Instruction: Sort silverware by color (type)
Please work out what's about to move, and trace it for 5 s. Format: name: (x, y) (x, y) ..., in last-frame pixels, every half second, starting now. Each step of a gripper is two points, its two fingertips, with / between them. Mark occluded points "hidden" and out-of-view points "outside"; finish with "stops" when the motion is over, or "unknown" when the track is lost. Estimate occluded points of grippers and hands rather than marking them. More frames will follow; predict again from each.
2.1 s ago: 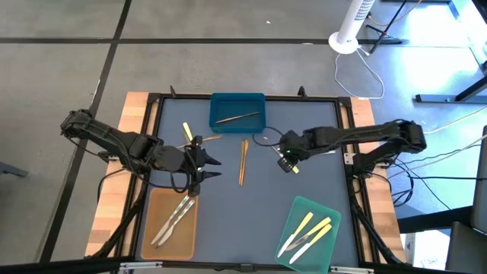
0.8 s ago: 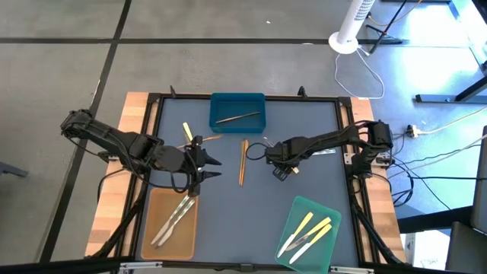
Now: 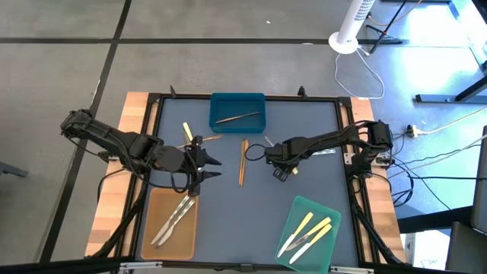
yellow-handled knife: (282, 155) (279, 158) (280, 157) (285, 165) (300, 190) (304, 208) (307, 226) (305, 234) stops
robot's right gripper: (286, 166)/(290, 161) (286, 165)/(288, 163) (287, 163)/(288, 161) (285, 169)/(286, 168) (294, 194)/(294, 192) (314, 223)/(313, 220) (325, 228)/(323, 225) (321, 230)/(319, 227) (321, 229)/(320, 226) (321, 229)/(319, 225) (319, 229)/(315, 219)

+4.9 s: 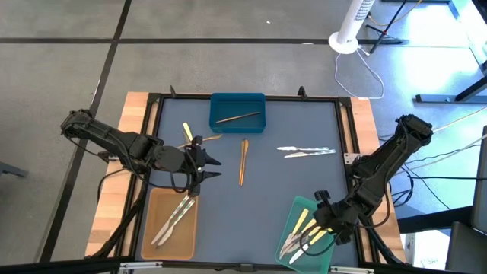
robot's left gripper: (221, 165)/(221, 174) (221, 165)/(221, 174) (221, 162)/(222, 170) (225, 149)/(225, 157) (211, 136)/(213, 142) (194, 131)/(196, 137) (183, 138)/(185, 144) (182, 140)/(184, 146) (185, 141)/(188, 147) stops
robot's right gripper: (319, 229)/(315, 219) (319, 230)/(315, 219) (319, 230)/(315, 219) (313, 230)/(309, 218) (304, 220)/(301, 208) (299, 223)/(296, 211) stops

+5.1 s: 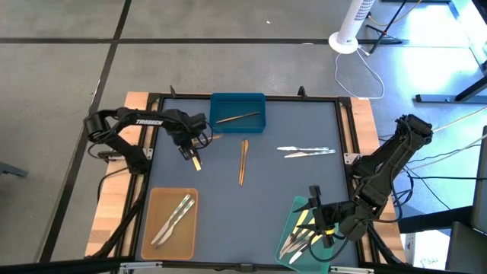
copper knife: (200, 141) (200, 141) (200, 141) (199, 142) (197, 142) (198, 143) (205, 144) (214, 145) (228, 137) (235, 124) (237, 109)
robot's left gripper: (184, 145)/(186, 150) (183, 145)/(186, 150) (184, 146)/(186, 150) (184, 148)/(185, 149) (184, 149)/(184, 150) (182, 151)/(183, 152) (187, 152)/(187, 153) (195, 152)/(196, 153) (211, 146)/(211, 147) (218, 135)/(218, 136) (222, 117)/(223, 118)

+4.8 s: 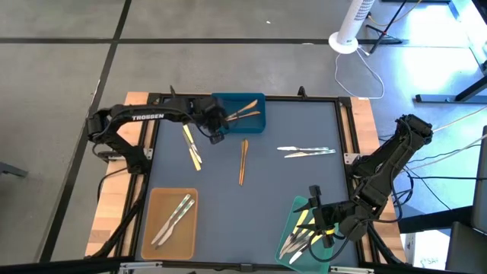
robot's left gripper: (221, 124)/(221, 125) (224, 115)/(224, 116) (223, 121)/(223, 122) (223, 121)/(223, 122) (223, 120)/(223, 122) (222, 119)/(223, 122) (223, 116)/(226, 122) (224, 116)/(226, 122) (225, 115)/(228, 121) (239, 110)/(241, 116) (247, 118)/(248, 125)

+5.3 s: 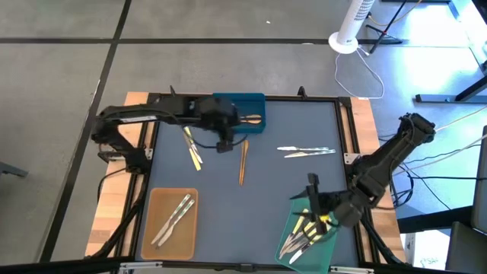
robot's left gripper: (238, 124)/(239, 132) (211, 135)/(212, 144) (207, 154)/(208, 161) (211, 157)/(213, 165) stops
robot's right gripper: (292, 212)/(290, 200) (296, 185)/(295, 173) (311, 160)/(313, 150) (311, 156)/(313, 146) (310, 155)/(311, 146) (310, 154)/(313, 145) (311, 162)/(312, 154) stops

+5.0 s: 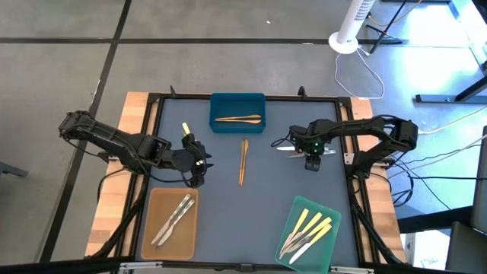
silver knife: (310, 154) (311, 154) (311, 155) (312, 157) (311, 156) (306, 154) (302, 160) (291, 159) (278, 166) (266, 180) (262, 186)
robot's left gripper: (212, 158)/(214, 165) (212, 158)/(214, 165) (212, 158)/(214, 165) (212, 158)/(214, 165) (212, 158)/(214, 165) (212, 158)/(214, 165) (212, 158)/(214, 165) (212, 157)/(214, 164) (213, 152)/(216, 158) (227, 154)/(230, 158) (244, 164)/(248, 166)
robot's right gripper: (313, 162)/(314, 154) (313, 162)/(314, 154) (315, 161)/(316, 154) (315, 160)/(316, 157) (315, 159)/(315, 159) (308, 155)/(308, 155) (304, 161)/(304, 161) (297, 160)/(297, 160) (276, 163)/(276, 163) (267, 176)/(267, 176) (262, 187)/(262, 187)

